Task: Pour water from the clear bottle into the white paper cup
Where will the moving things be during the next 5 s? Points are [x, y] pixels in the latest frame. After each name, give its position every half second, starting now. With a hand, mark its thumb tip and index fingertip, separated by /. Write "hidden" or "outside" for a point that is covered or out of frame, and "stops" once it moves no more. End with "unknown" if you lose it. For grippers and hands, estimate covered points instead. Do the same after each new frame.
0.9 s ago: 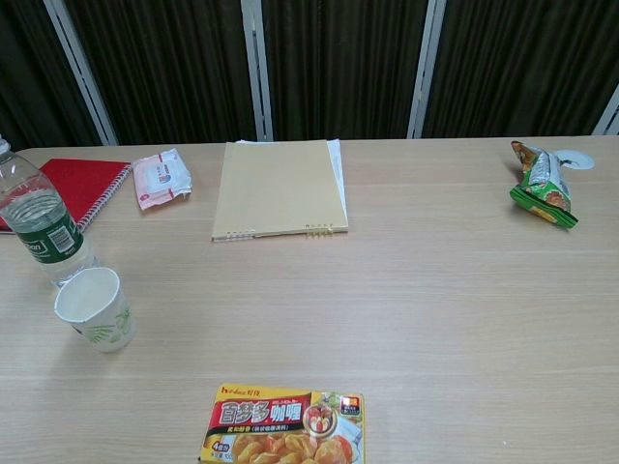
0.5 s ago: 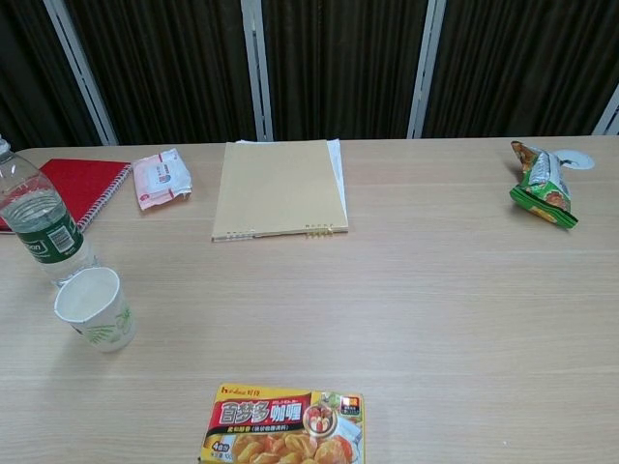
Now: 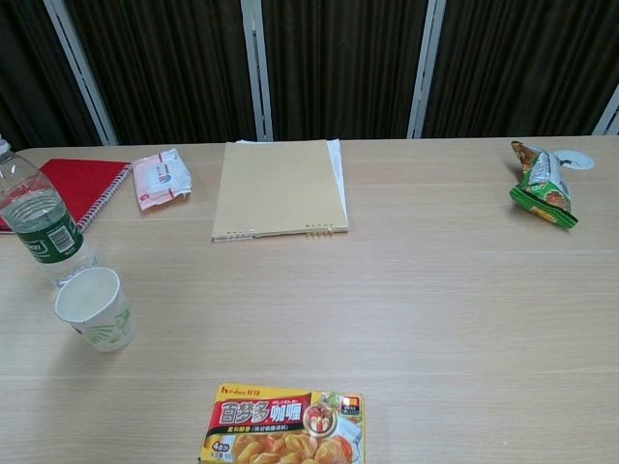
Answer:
clear water bottle with green label: [41, 220] [41, 220] [41, 218] [41, 218] [41, 214] [42, 200] [40, 176] [22, 180] [7, 212] [7, 226] [13, 231]
black robot hand: outside outside [72, 247]/[53, 180] [80, 243]/[67, 186] [82, 230]/[76, 196] [81, 210]/[80, 192] [77, 196]/[80, 171] [46, 219]/[58, 184] [13, 254]/[33, 212] [1, 259]/[30, 203] [1, 257]/[38, 203]

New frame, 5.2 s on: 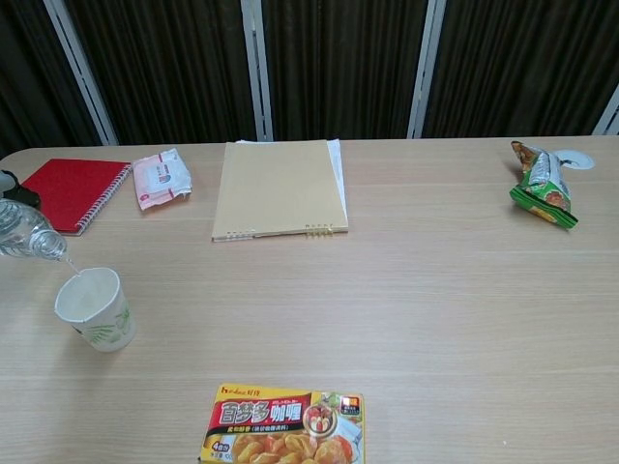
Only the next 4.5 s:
clear water bottle with green label: [14, 229] [16, 226] [15, 219] [15, 170] [56, 143] [79, 171] [83, 192] [87, 203] stops
black robot hand: [1, 253]/[39, 200] [3, 249]/[45, 196] [4, 247]/[43, 191] [37, 207]/[50, 164] [92, 167]/[98, 147] [119, 184]/[119, 170] [120, 204]/[120, 187] [122, 213]/[120, 186] [99, 202]/[88, 156] [41, 186]/[33, 124]

